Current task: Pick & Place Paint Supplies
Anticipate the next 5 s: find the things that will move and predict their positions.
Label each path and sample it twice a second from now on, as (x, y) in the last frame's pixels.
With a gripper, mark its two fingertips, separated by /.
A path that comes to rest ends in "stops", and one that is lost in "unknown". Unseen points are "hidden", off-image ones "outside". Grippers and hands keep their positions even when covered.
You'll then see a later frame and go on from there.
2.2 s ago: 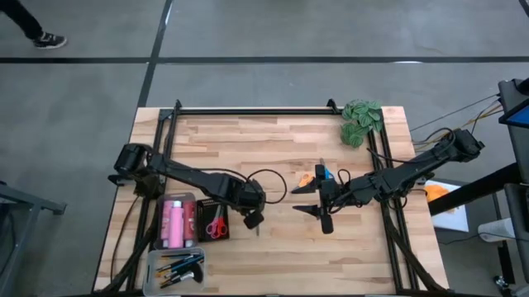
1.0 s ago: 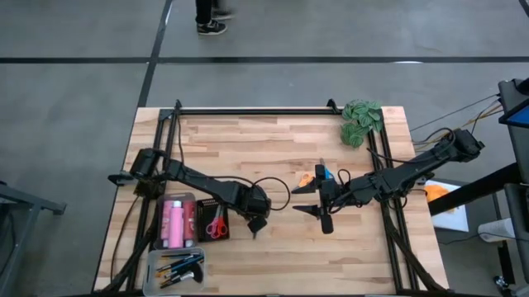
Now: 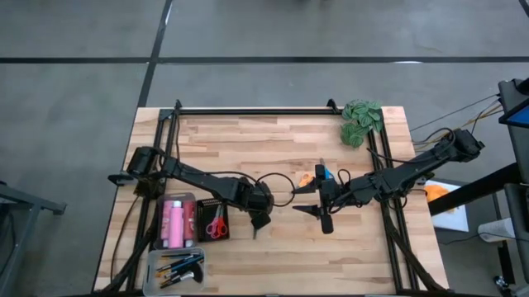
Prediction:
robot's left gripper: (257, 202)/(260, 207) (258, 203)/(261, 208) (254, 206)/(257, 211) (251, 209)/(253, 212) (252, 211)/(252, 211) (253, 212)/(253, 212) (254, 211)/(254, 211) (253, 211)/(253, 212) (256, 209)/(258, 215) (259, 209)/(259, 216) (262, 211)/(261, 218)

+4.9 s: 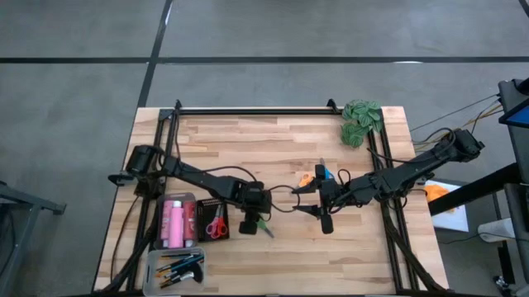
green-handled scissors: (262, 224) (262, 224) (264, 224) (266, 222) (268, 219) (268, 214) (265, 206) (250, 203) (217, 209) (215, 215) (215, 217)
robot's left gripper: (262, 210)/(261, 217) (261, 212)/(259, 219) (259, 213)/(259, 216) (259, 214)/(259, 214) (261, 210)/(261, 211) (264, 209)/(264, 209) (262, 204)/(262, 204) (240, 196)/(240, 196) (208, 211)/(209, 211) (204, 223)/(204, 223) (205, 223)/(206, 223)

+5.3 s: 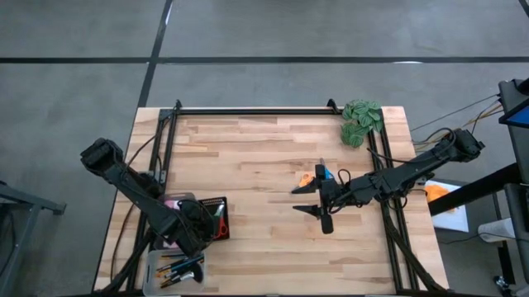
robot's left gripper: (206, 224)/(206, 224) (205, 223)/(209, 223) (208, 217)/(211, 218) (235, 190)/(238, 192) (261, 175)/(263, 177) (283, 177)/(284, 180) (295, 179)/(298, 186) (295, 182)/(297, 189) (294, 187)/(296, 194) stops

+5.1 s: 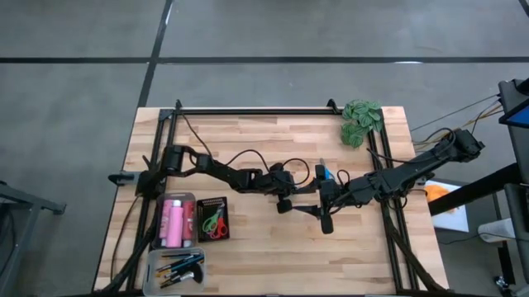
robot's left gripper: (294, 191)/(294, 191) (292, 191)/(292, 191) (274, 191)/(274, 192) (246, 198)/(246, 198) (239, 205)/(239, 205) (240, 200)/(240, 200) (250, 192)/(252, 195) (262, 191)/(265, 197) (262, 192)/(264, 197) stops

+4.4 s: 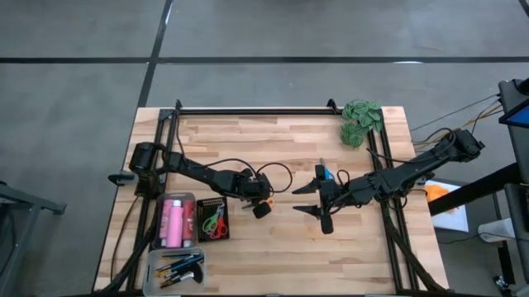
black mesh basket: (213, 219) (213, 219) (213, 219) (213, 219) (213, 219) (213, 219) (213, 219) (213, 219) (213, 219) (214, 219) (222, 214)
robot's left gripper: (263, 195)/(263, 196) (263, 195)/(263, 196) (265, 194)/(265, 194) (262, 191)/(262, 191) (244, 193)/(245, 193) (216, 202)/(217, 202) (210, 207)/(210, 207) (211, 208)/(211, 208) (209, 208)/(213, 208) (210, 208)/(215, 209) (232, 196)/(236, 199)

